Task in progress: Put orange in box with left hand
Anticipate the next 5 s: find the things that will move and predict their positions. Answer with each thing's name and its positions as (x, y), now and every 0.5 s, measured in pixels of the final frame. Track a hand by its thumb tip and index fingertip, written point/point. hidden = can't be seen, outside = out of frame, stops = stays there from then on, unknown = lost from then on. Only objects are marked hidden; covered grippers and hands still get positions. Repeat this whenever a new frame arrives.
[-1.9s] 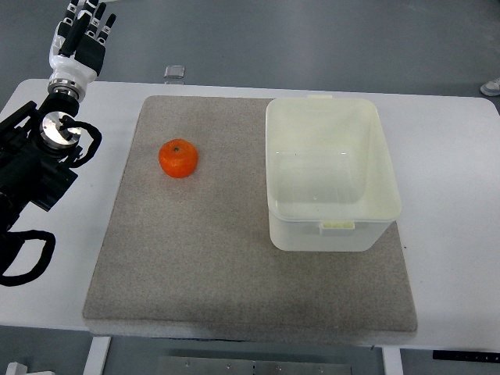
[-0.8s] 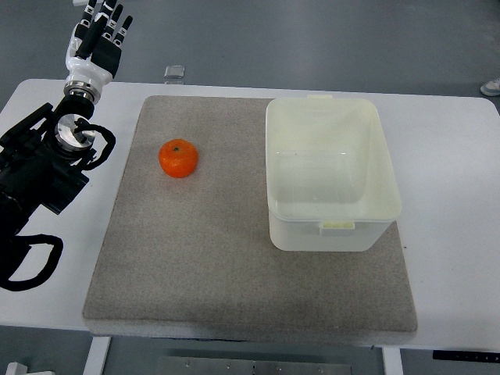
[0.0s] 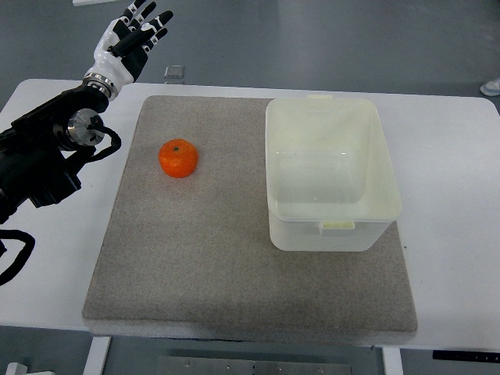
left robot hand: (152, 31)/(143, 0) (182, 87)/(193, 38) (186, 124)/(219, 69) (151, 137)/(201, 99) (155, 160)/(202, 129) (167, 175)/(211, 144) (164, 178)/(209, 147) (161, 183)/(207, 151) (158, 183)/(204, 152) (163, 182)/(203, 157) (165, 184)/(198, 164)

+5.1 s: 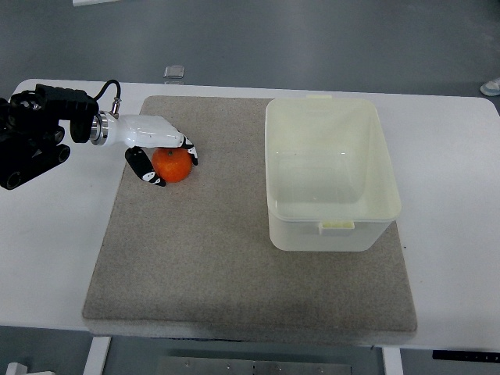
orange: (172, 162) (178, 127) (184, 92) (205, 70) (258, 75) (288, 92) (318, 110) (326, 125) (328, 146) (335, 152) (337, 153)
left robot hand: (165, 185)/(197, 165) (171, 151)/(204, 130) (177, 117)/(211, 95) (199, 97)/(235, 73) (250, 102)/(289, 77) (278, 119)/(320, 96) (306, 136)/(350, 116) (312, 148)/(363, 125) (310, 148)/(383, 109) (304, 144)/(379, 100) (266, 113)/(326, 66)

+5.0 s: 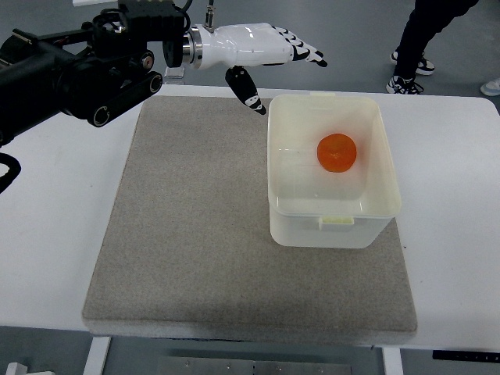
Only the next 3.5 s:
left robot hand: (266, 113)/(327, 66) (237, 75)/(266, 35) (209, 36)/(206, 5) (169, 5)/(150, 0) (144, 0)/(115, 0) (135, 0)/(107, 0) (126, 4)/(106, 0) (141, 18)/(126, 0)

